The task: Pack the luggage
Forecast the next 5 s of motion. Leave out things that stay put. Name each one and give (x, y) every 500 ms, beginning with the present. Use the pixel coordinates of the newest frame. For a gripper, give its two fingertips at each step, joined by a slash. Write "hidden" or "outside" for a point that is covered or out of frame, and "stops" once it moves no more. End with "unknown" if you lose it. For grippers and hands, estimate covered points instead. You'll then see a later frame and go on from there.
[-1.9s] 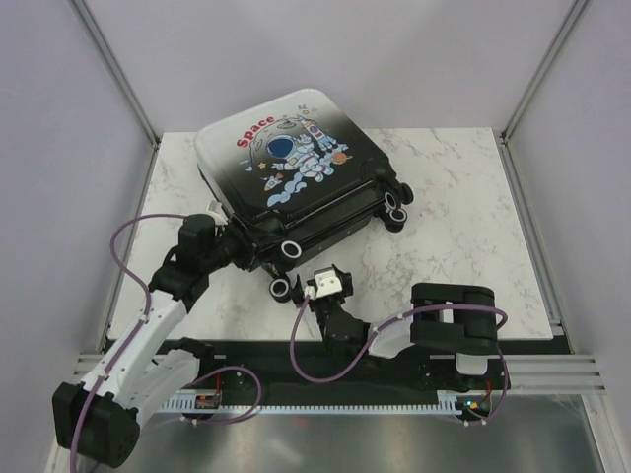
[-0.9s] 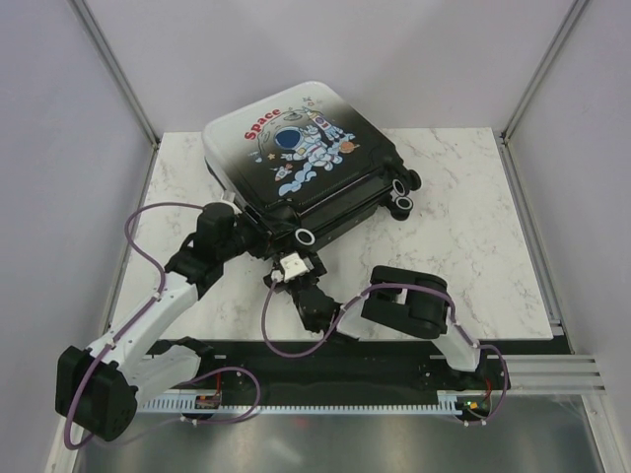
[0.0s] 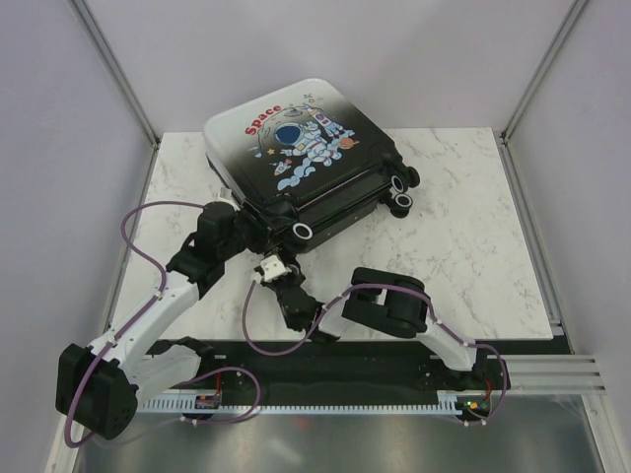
robot's left gripper: (287, 230)/(293, 218) (288, 231)/(294, 219) (286, 231)/(293, 220) (272, 232)/(280, 221) (265, 235)/(274, 226) (274, 205)/(274, 205) (273, 206)/(273, 206) (257, 223)/(257, 223) (253, 245)/(253, 245) (265, 277)/(269, 276) (262, 265)/(278, 258)
robot's right gripper: (279, 251)/(279, 251) (309, 247)/(309, 247) (345, 237)/(345, 237) (436, 140)/(468, 149) (398, 133)/(428, 125) (379, 193)/(405, 180) (382, 188)/(407, 175) (386, 180)/(401, 172) (384, 176)/(400, 168) (382, 180)/(398, 172) (381, 181)/(397, 173)

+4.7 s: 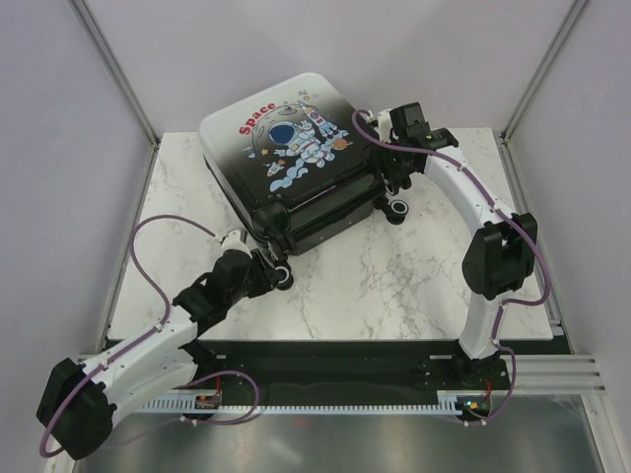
space-print suitcase: (297, 169) (297, 169) (297, 169) (294, 168) (281, 172) (264, 178) (257, 181) (259, 179) (260, 178) (260, 180) (260, 184)
robot's left gripper: (269, 276)/(279, 273) (259, 263)/(277, 255) (263, 259)/(281, 251) (272, 252)/(273, 251) (256, 258)/(256, 258) (236, 268)/(236, 268) (232, 269)/(232, 269) (256, 257)/(256, 257) (268, 256)/(268, 256) (296, 251)/(296, 251) (313, 249)/(313, 249)
robot's right gripper: (382, 180)/(398, 172) (381, 181)/(396, 174) (380, 183)/(395, 176) (376, 184)/(392, 176) (364, 190)/(379, 182) (342, 200)/(358, 193) (336, 207)/(353, 201) (336, 208)/(353, 204) (333, 213)/(350, 208) (331, 217)/(349, 213) (330, 221)/(348, 217)

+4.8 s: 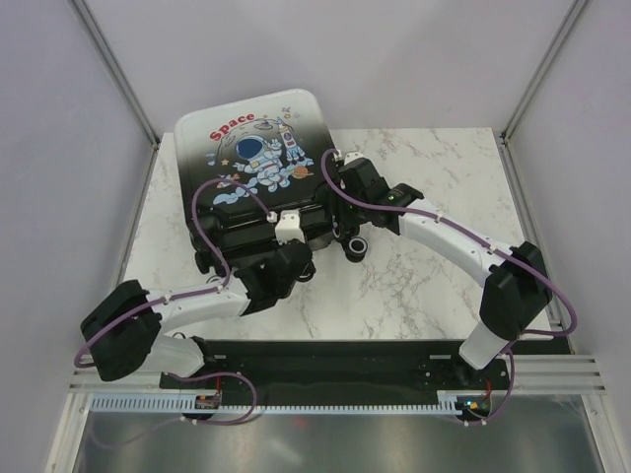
robot's left gripper: (310, 250)/(310, 250) (325, 246)/(325, 246) (337, 248)/(337, 248) (348, 247)/(348, 247) (346, 246)/(346, 246) (343, 245)/(343, 245) (346, 243)/(346, 243) (338, 245)/(338, 245) (279, 232)/(295, 231) (246, 198)/(263, 192) (235, 184)/(250, 177)
robot's right gripper: (330, 221)/(347, 217) (331, 224)/(349, 220) (333, 224)/(351, 220) (342, 224)/(360, 219) (348, 217)/(381, 208) (387, 225)/(417, 226) (373, 257)/(397, 255) (354, 258)/(375, 254) (348, 248)/(364, 244) (339, 268)/(355, 263) (336, 254)/(353, 247)

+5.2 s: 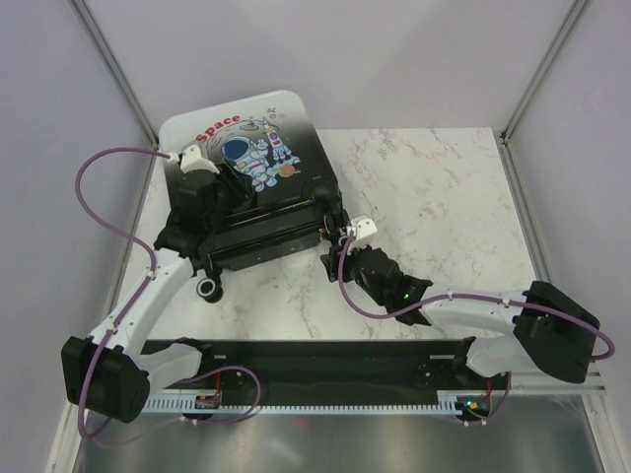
space-print suitcase: (248, 183) (248, 183) (248, 183) (248, 183) (248, 184) (247, 184) (243, 185) (236, 187) (232, 187) stops
robot's left gripper: (235, 185)/(250, 177) (235, 185)/(249, 178) (206, 212)/(230, 200) (176, 262)/(202, 247) (187, 259)/(204, 247) (184, 261)/(201, 249) (168, 262)/(184, 248) (154, 260)/(171, 246) (150, 259)/(167, 245) stops
robot's right gripper: (322, 256)/(340, 248) (308, 241)/(327, 236) (314, 232)/(314, 232) (323, 230)/(323, 230) (353, 220)/(353, 220) (372, 212)/(372, 212) (370, 212)/(382, 211) (333, 198)/(340, 202) (329, 195)/(333, 199) (320, 203)/(327, 206) (314, 204)/(319, 205)

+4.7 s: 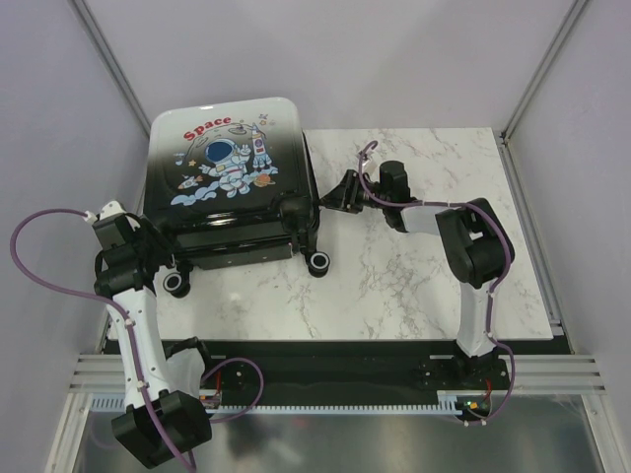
space-print suitcase: (232, 187) (229, 186) (231, 191) (236, 200) (241, 209) (239, 216) (236, 221) (235, 221) (233, 220) (229, 217) (230, 213)
robot's left gripper: (147, 258)/(165, 244) (145, 258)/(163, 244) (142, 258)/(160, 245) (140, 258)/(160, 246) (136, 258)/(158, 246) (128, 252)/(155, 239) (104, 261)/(134, 234) (197, 290)/(225, 285) (171, 257)/(199, 251) (174, 270)/(198, 261) (179, 282)/(202, 268)
robot's right gripper: (319, 203)/(327, 206) (315, 203)/(315, 203) (323, 210)/(323, 210) (328, 231)/(328, 231) (324, 252)/(324, 252) (316, 267)/(316, 267) (293, 288)/(293, 288) (293, 288)/(293, 288) (294, 288)/(294, 288) (291, 279)/(291, 279) (294, 277)/(294, 277)

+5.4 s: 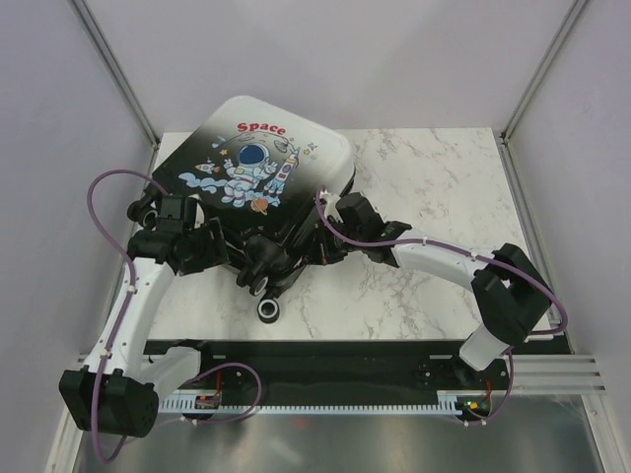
robot's left gripper: (204, 267)/(230, 259) (207, 249)/(233, 242) (238, 249)/(264, 253) (251, 249)/(267, 253) (251, 250)/(263, 254) (243, 250)/(257, 254) (242, 253)/(243, 253) (247, 255)/(249, 255) (248, 249)/(258, 250) (244, 248)/(257, 248) (242, 254)/(261, 255)
robot's right gripper: (305, 263)/(305, 263) (307, 257)/(307, 257) (303, 276)/(303, 276) (304, 279)/(304, 279) (361, 221)/(385, 219) (377, 178)/(402, 185) (359, 162)/(377, 176) (351, 156)/(363, 176) (359, 160)/(367, 183) (358, 152)/(363, 176) (356, 152)/(361, 176)

